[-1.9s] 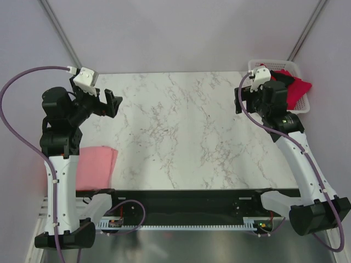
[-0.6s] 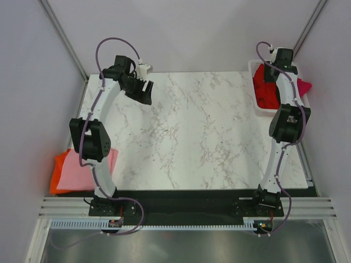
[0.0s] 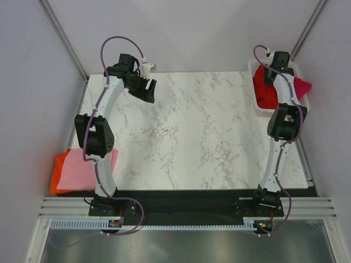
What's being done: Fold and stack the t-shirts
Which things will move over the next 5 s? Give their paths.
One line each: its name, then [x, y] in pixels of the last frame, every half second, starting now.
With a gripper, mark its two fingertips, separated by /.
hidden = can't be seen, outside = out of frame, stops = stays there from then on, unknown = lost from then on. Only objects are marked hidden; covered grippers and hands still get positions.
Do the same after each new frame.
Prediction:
red t-shirt: [267, 89] [267, 87] [242, 85] [196, 124] [185, 132] [187, 132] [187, 132] [182, 129] [150, 112] [160, 132] [170, 133]
robot's left gripper: [143, 97]/[154, 102] [138, 90]/[152, 96] [129, 87]/[144, 94] [118, 92]/[133, 97] [116, 98]/[131, 104] [117, 104]/[131, 110] [116, 105]/[131, 111] [117, 106]/[131, 111] [115, 93]/[130, 98] [107, 80]/[123, 86] [151, 142]/[159, 151]
robot's right gripper: [268, 83]/[269, 83] [273, 76]/[273, 76] [236, 45]/[236, 45] [210, 88]/[217, 80] [196, 139]/[198, 132] [180, 164]/[179, 159] [179, 160]/[179, 152] [180, 155]/[180, 155] [159, 83]/[159, 83] [197, 84]/[197, 84] [211, 108]/[211, 108]

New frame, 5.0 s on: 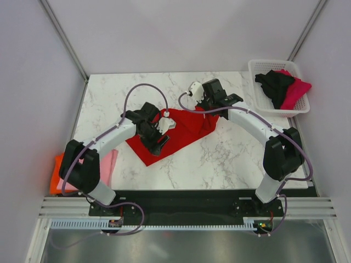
red t-shirt: [171, 133] [175, 132] [183, 129] [179, 130] [171, 127] [172, 126] stops
robot's left gripper: [151, 145]/[158, 154] [151, 158]/[154, 162] [147, 133]/[147, 133] [133, 105]/[133, 105] [137, 89]/[144, 96] [147, 114]/[150, 116] [147, 115]/[150, 118] [144, 116]/[145, 118] [144, 115]/[144, 115] [142, 101]/[142, 101] [137, 104]/[137, 104]
robot's right gripper: [211, 108]/[211, 108] [211, 108]/[211, 108] [221, 98]/[221, 98] [231, 86]/[231, 86] [221, 92]/[228, 89] [217, 101]/[222, 98] [216, 103]/[221, 100] [215, 104]/[220, 101] [218, 111]/[223, 107] [215, 121]/[219, 117] [213, 118]/[213, 118]

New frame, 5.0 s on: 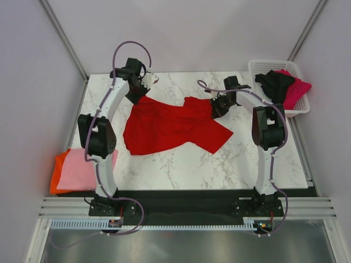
red t-shirt: [173, 124] [183, 116] [185, 131] [190, 136] [190, 136] [190, 136] [190, 136] [190, 136] [190, 136] [189, 128] [187, 113]
robot's left gripper: [136, 104]/[136, 104] [125, 88]/[125, 88] [121, 100]/[121, 100] [137, 113]/[137, 113] [137, 112]/[137, 112] [137, 113]/[137, 113] [137, 114]/[137, 114] [136, 113]/[136, 113] [136, 113]/[136, 113] [134, 111]/[134, 111] [120, 78]/[120, 78]
robot's right gripper: [213, 117]/[213, 117] [229, 83]/[229, 83] [238, 100]/[238, 100] [221, 106]/[223, 105] [243, 122]/[246, 120] [240, 129]/[243, 128] [239, 131]/[241, 130] [238, 133]/[240, 133] [238, 134]/[239, 133] [239, 130]/[239, 130] [264, 63]/[264, 63]

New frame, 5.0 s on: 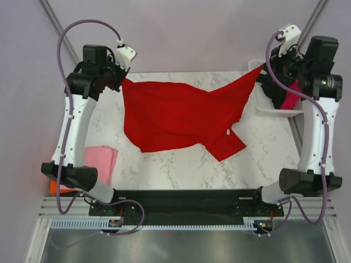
red t-shirt: [186, 113] [193, 115] [201, 130] [197, 121] [188, 142] [187, 104] [201, 79] [209, 127] [195, 152] [190, 158] [188, 151]
robot's left gripper: [122, 80]/[122, 80] [95, 78]/[95, 78] [67, 85]/[67, 85] [88, 65]/[88, 65] [134, 94]/[134, 94] [129, 59]/[129, 59] [96, 65]/[96, 65] [55, 80]/[55, 80] [105, 71]/[105, 71] [135, 105]/[135, 105] [134, 98]/[134, 98]
robot's right gripper: [262, 65]/[262, 65] [298, 63]/[298, 63] outside [342, 12]/[342, 12] [248, 66]/[248, 66] [259, 35]/[259, 35] [320, 30]/[320, 30] outside [293, 33]/[293, 33] [244, 80]/[244, 80] [235, 72]/[235, 72]

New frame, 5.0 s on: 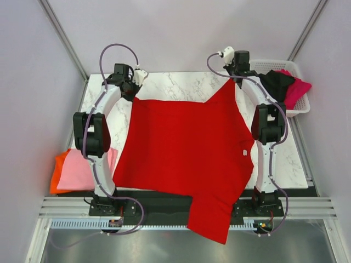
red t-shirt: [188, 150] [186, 137] [185, 127] [184, 127] [185, 134] [186, 139] stops
robot's left gripper: [134, 98]/[134, 98] [130, 91]/[130, 91] [128, 83]/[128, 83] [129, 80]/[129, 80] [128, 94]/[128, 94] [126, 99]/[126, 99] [126, 112]/[126, 112] [117, 107]/[122, 111] [123, 109]/[130, 113] [122, 106]/[130, 110] [120, 108]/[128, 111]
robot's right gripper: [235, 72]/[235, 72] [225, 57]/[225, 57] [227, 52]/[227, 52] [232, 60]/[232, 60] [235, 79]/[235, 79] [240, 88]/[240, 88] [239, 103]/[239, 103] [236, 106]/[239, 104] [233, 105]/[237, 102] [231, 101]/[236, 99] [233, 101]/[238, 99]

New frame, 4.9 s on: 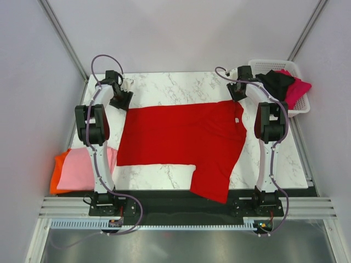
red t-shirt: [186, 141] [186, 141] [186, 141] [186, 141] [186, 140] [182, 121] [186, 88] [191, 109] [187, 132] [186, 131] [186, 126]
robot's left gripper: [120, 108]/[128, 111] [121, 108]/[127, 110] [122, 101]/[130, 104] [126, 109]/[133, 111] [130, 110]/[130, 110] [125, 89]/[125, 89] [110, 66]/[110, 66] [89, 75]/[89, 75] [114, 91]/[114, 91] [130, 107]/[130, 107] [128, 97]/[129, 97]
robot's right gripper: [234, 101]/[238, 99] [232, 101]/[236, 99] [231, 101]/[235, 100] [231, 101]/[234, 100] [231, 100]/[231, 100] [233, 85]/[233, 85] [255, 54]/[255, 54] [296, 71]/[296, 71] [258, 78]/[258, 78] [232, 95]/[232, 95] [231, 84]/[231, 84]

